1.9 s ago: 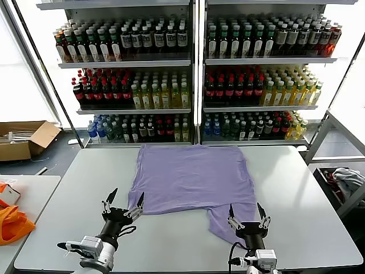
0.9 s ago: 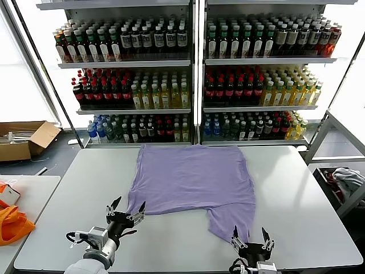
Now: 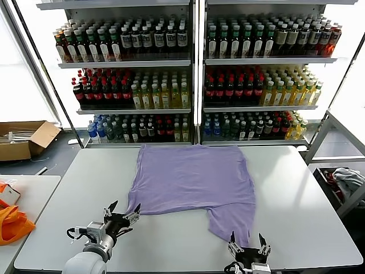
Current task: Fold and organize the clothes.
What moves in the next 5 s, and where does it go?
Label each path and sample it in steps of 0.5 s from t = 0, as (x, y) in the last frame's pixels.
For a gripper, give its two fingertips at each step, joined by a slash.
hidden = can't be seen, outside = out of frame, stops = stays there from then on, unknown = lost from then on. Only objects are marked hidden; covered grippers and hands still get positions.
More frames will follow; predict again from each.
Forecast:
purple T-shirt: (196, 183) (196, 183) (196, 183) (196, 183) (197, 183) (196, 179) (195, 173) (194, 169) stops
robot's left gripper: (117, 202)/(139, 204) (118, 205)/(139, 207) (123, 206)/(140, 209) (131, 209)/(137, 210) (135, 212)/(136, 212) (134, 201)/(135, 201) (135, 182)/(137, 182) (137, 169)/(138, 169) (139, 170)/(140, 170) (131, 169)/(142, 169) (123, 176)/(143, 178)
robot's right gripper: (260, 235)/(234, 232) (260, 236)/(234, 234) (259, 239)/(233, 237) (251, 236)/(239, 235) (246, 233)/(244, 232) (247, 214)/(245, 213) (245, 187)/(243, 187) (241, 164)/(240, 164) (236, 162)/(234, 162) (243, 159)/(229, 157) (257, 174)/(236, 172)

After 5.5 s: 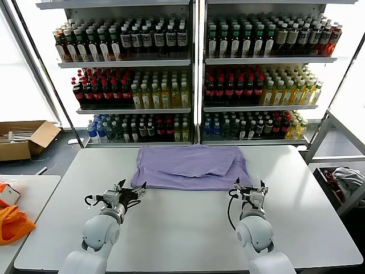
purple T-shirt: (192, 168) (192, 168) (193, 168) (193, 169) (193, 173) (192, 185) (192, 203) (192, 208) (192, 210) stops
robot's left gripper: (125, 180)/(145, 182) (126, 182)/(146, 183) (129, 183)/(143, 184) (139, 189)/(142, 190) (137, 192)/(138, 192) (126, 202)/(128, 202) (120, 227)/(122, 227) (123, 235)/(129, 236) (112, 213)/(134, 216) (119, 177)/(142, 185) (128, 166)/(147, 172)
robot's right gripper: (262, 182)/(241, 179) (261, 184)/(240, 181) (255, 187)/(242, 186) (249, 191)/(247, 191) (247, 194)/(245, 194) (253, 208)/(251, 208) (259, 230)/(256, 229) (266, 240)/(254, 238) (289, 220)/(260, 214) (269, 171)/(244, 172) (246, 153)/(226, 157)

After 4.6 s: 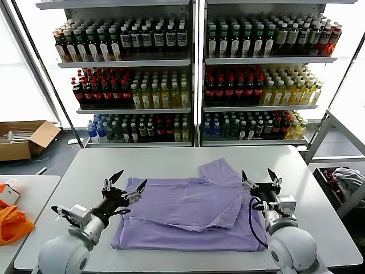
purple T-shirt: (192, 212) (192, 212) (192, 212) (192, 212) (192, 212) (192, 212) (192, 212) (192, 211) (191, 210) (189, 216) (188, 221)
robot's left gripper: (123, 171)/(145, 180) (127, 168)/(146, 173) (123, 171)/(141, 175) (121, 174)/(139, 178) (121, 177)/(139, 180) (126, 180)/(140, 183) (136, 181)/(141, 183) (137, 176)/(138, 176) (134, 175)/(135, 175) (136, 185)/(137, 185) (135, 197)/(137, 198)
robot's right gripper: (262, 164)/(238, 166) (245, 153)/(225, 157) (238, 156)/(220, 157) (233, 160)/(215, 161) (233, 163)/(216, 164) (230, 166)/(218, 167) (225, 169)/(223, 170) (224, 165)/(223, 165) (227, 159)/(226, 159) (239, 177)/(238, 177) (248, 198)/(246, 198)

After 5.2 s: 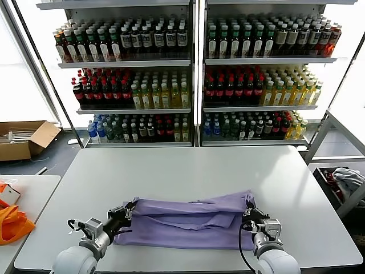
purple T-shirt: (188, 223) (188, 223) (189, 224) (189, 224) (189, 224) (189, 224) (180, 223) (137, 217) (107, 213) (110, 213) (119, 214)
robot's left gripper: (135, 200)/(136, 201) (135, 205)/(136, 206) (132, 208)/(136, 209) (121, 202)/(137, 207) (115, 207)/(137, 209) (117, 216)/(134, 216) (124, 219)/(128, 219) (94, 203)/(96, 203) (28, 183)/(30, 183) (93, 191)/(95, 191) (130, 195)/(132, 195)
robot's right gripper: (249, 201)/(247, 201) (248, 206)/(247, 206) (247, 209)/(244, 209) (264, 198)/(247, 198) (264, 190)/(239, 190) (260, 190)/(235, 190) (262, 187)/(237, 188) (259, 185)/(234, 185) (254, 186)/(229, 186) (255, 190)/(230, 190) (256, 196)/(230, 196)

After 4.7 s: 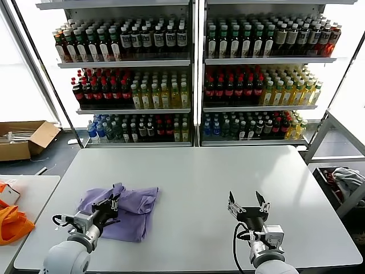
purple T-shirt: (117, 214) (119, 215) (121, 215) (121, 215) (122, 215) (122, 215) (122, 215) (112, 212) (85, 203) (58, 194) (64, 191)
robot's left gripper: (115, 192)/(117, 193) (135, 195)/(136, 196) (145, 202)/(150, 203) (149, 201)/(165, 206) (114, 179)/(135, 179) (90, 193)/(112, 193) (83, 203)/(105, 202) (94, 207)/(107, 206) (98, 204)/(100, 204) (50, 185)/(52, 185) (48, 169)/(50, 169)
robot's right gripper: (257, 193)/(231, 192) (254, 198)/(229, 198) (251, 199)/(225, 199) (249, 199)/(224, 199) (243, 195)/(219, 196) (243, 196)/(219, 198) (241, 198)/(217, 199) (243, 198)/(219, 199) (243, 196)/(219, 198) stops

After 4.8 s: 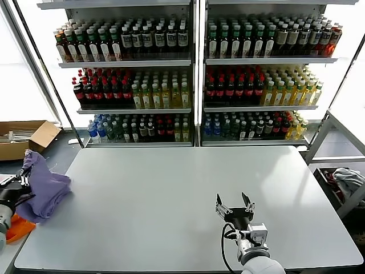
purple T-shirt: (42, 189) (97, 194) (133, 198) (151, 202) (151, 202) (151, 202) (159, 201) (177, 197) (191, 194) (199, 192) (199, 192)
robot's left gripper: (23, 169)/(26, 169) (104, 178)/(106, 179) (156, 187)/(158, 187) (167, 175)/(180, 176) (129, 174)/(151, 173) (110, 181)/(132, 179) (104, 184)/(127, 182) (105, 184)/(127, 182) (107, 187)/(130, 184) (108, 191)/(130, 189) (108, 196)/(131, 193)
robot's right gripper: (243, 194)/(219, 195) (247, 200)/(223, 200) (246, 205)/(222, 204) (237, 204)/(214, 203) (204, 199)/(184, 194) (190, 200)/(177, 196) (187, 198)/(186, 198) (211, 193)/(210, 192) (237, 182)/(229, 182) (223, 182)/(203, 183) (219, 189)/(199, 190)

